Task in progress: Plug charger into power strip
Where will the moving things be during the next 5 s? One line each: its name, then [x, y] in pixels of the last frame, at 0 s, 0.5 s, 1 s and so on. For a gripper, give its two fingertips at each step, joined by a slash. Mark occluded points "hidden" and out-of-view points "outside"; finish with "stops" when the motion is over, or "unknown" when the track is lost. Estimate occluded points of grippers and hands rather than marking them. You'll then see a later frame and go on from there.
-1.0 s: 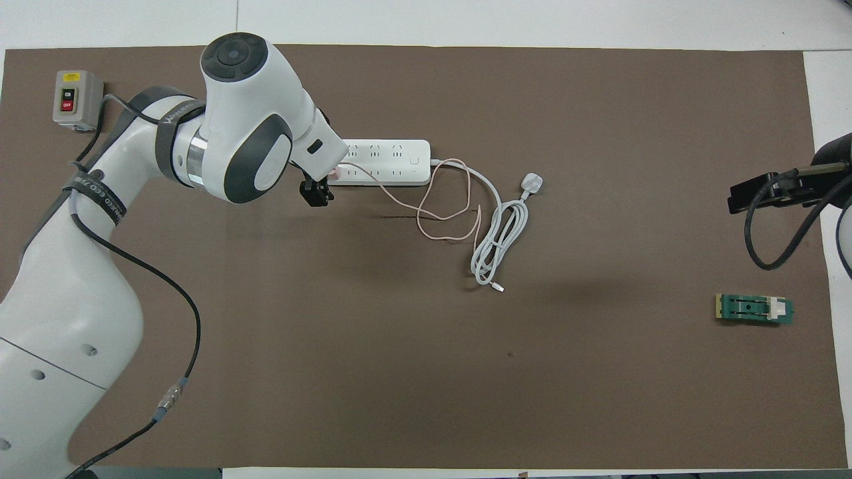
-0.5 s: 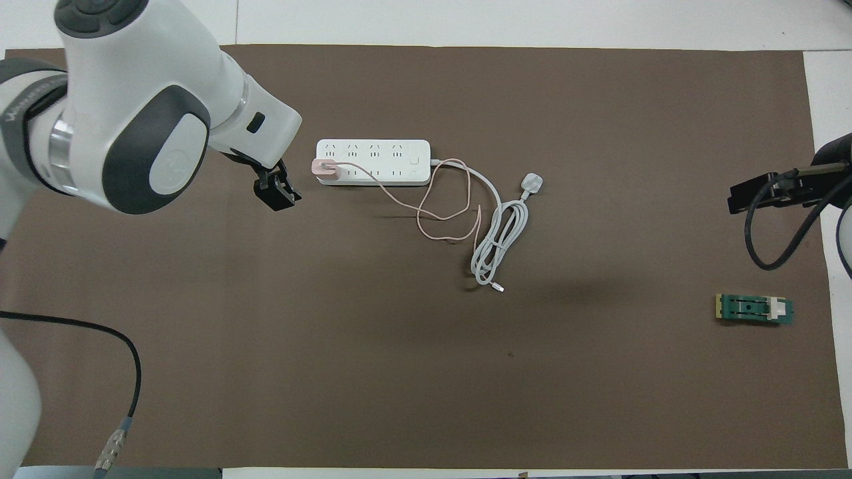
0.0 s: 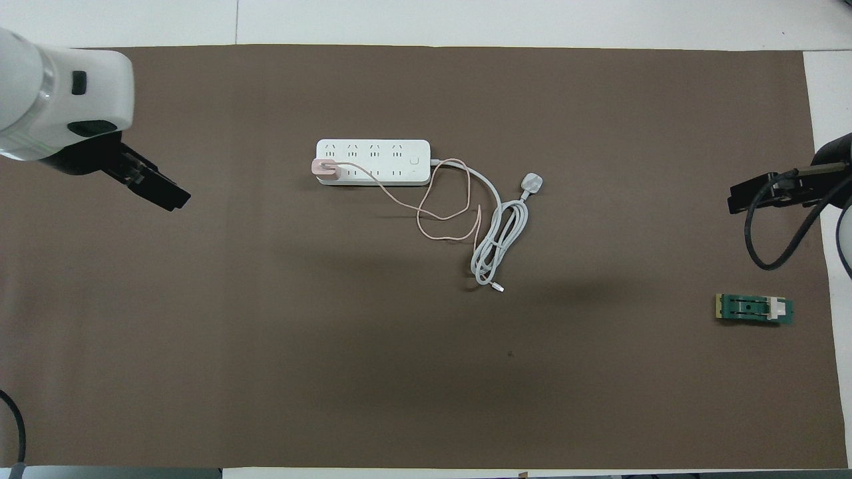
robot's left gripper: [181, 199]/[130, 161] [126, 214]/[56, 201] [117, 213]/[44, 213] [111, 224]/[34, 223] [100, 228]/[22, 229] [105, 229]/[28, 229] [93, 226]/[14, 228] [90, 228]/[10, 230] [94, 228]/[15, 229] [102, 229]/[25, 230] [102, 228]/[26, 230]

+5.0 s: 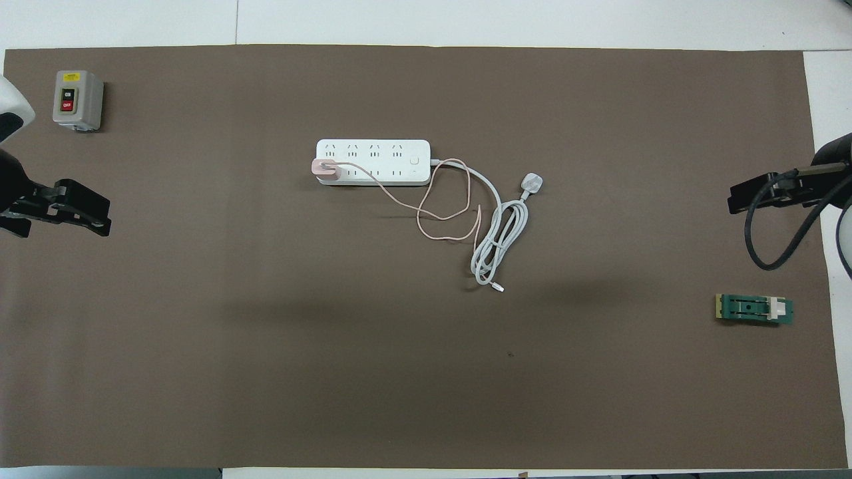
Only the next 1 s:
robot's left gripper: [102, 228]/[26, 230] [106, 227]/[31, 229] [108, 208]/[34, 210]

